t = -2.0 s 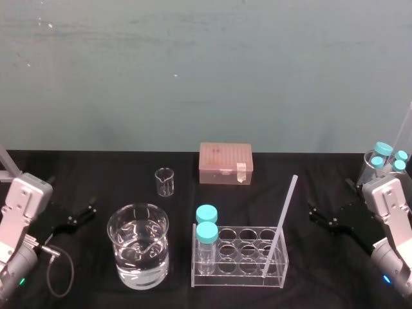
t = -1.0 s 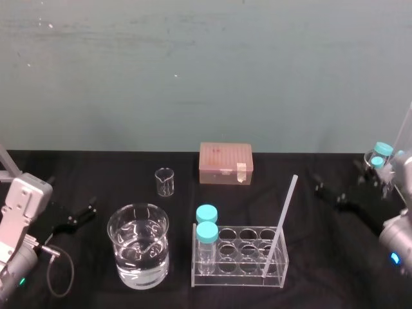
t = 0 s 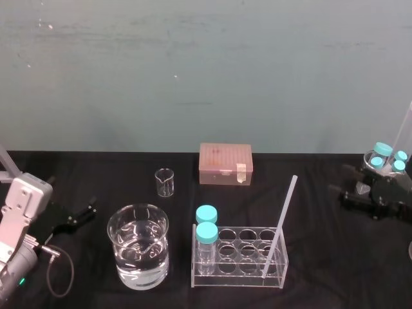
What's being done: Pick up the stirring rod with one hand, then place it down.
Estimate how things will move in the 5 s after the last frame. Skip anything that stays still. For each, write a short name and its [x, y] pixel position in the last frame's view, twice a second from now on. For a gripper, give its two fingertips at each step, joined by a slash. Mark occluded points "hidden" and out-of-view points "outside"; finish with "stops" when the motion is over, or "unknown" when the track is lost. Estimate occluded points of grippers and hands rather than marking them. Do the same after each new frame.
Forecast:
translucent white stirring rod: [279, 227] [279, 227] [279, 227] [279, 227] [279, 227] [279, 227] [279, 227] [279, 227] [279, 230] [280, 227] [286, 201]
robot's right gripper: [326, 186]/[340, 168] [296, 213]/[307, 196] [279, 216]/[291, 204] [274, 208]/[286, 198] [273, 205]/[285, 195] [274, 201]/[286, 191] [273, 202]/[285, 191] [275, 199]/[282, 194] [281, 198]/[282, 197] [281, 197]/[282, 196] [285, 174]/[286, 172]

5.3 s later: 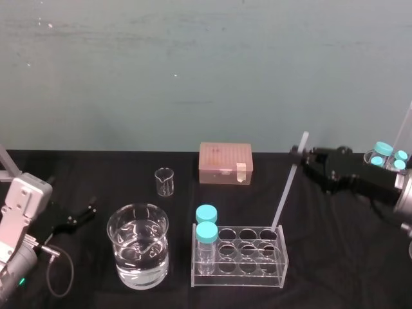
translucent white stirring rod: [290, 182] [286, 146] [281, 117] [278, 116] [277, 117] [277, 117] [277, 117] [277, 117] [277, 117] [277, 117] [274, 110]
robot's right gripper: [289, 151]/[291, 149] [288, 106]/[291, 105] [277, 86]/[280, 85] [274, 87]/[277, 86] [274, 87]/[277, 86] [274, 86]/[277, 85] [274, 86]/[277, 85] [274, 86]/[277, 85] [274, 86]/[277, 85] [274, 86]/[277, 85] [273, 83]/[276, 82]

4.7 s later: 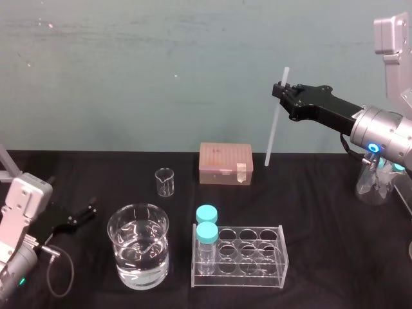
translucent white stirring rod: [277, 117] [272, 106] [300, 129] [294, 157] [288, 185] [281, 205] [276, 212] [275, 217] [275, 222] [274, 229] [272, 231]
robot's right gripper: [274, 86]/[277, 85] [271, 73]/[274, 72] [300, 98]/[302, 97] [294, 149]/[296, 147] [282, 168]/[284, 165] [275, 180]/[277, 177] [269, 187]/[270, 184] [270, 193]/[272, 190] [269, 196]/[271, 193] [268, 203]/[270, 200] [266, 206]/[267, 203]

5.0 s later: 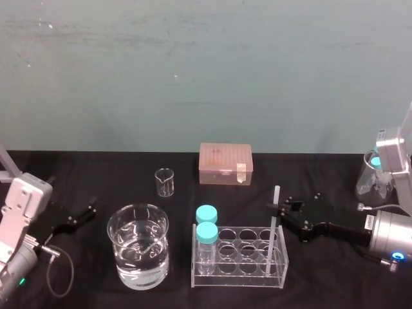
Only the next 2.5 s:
translucent white stirring rod: [272, 231] [270, 233] [265, 231] [264, 229] [266, 227] [268, 226]
robot's right gripper: [266, 206]/[267, 203] [263, 207]/[267, 201] [258, 213]/[269, 194] [257, 213]/[271, 186] [270, 95]/[294, 80] [303, 82]/[340, 85]

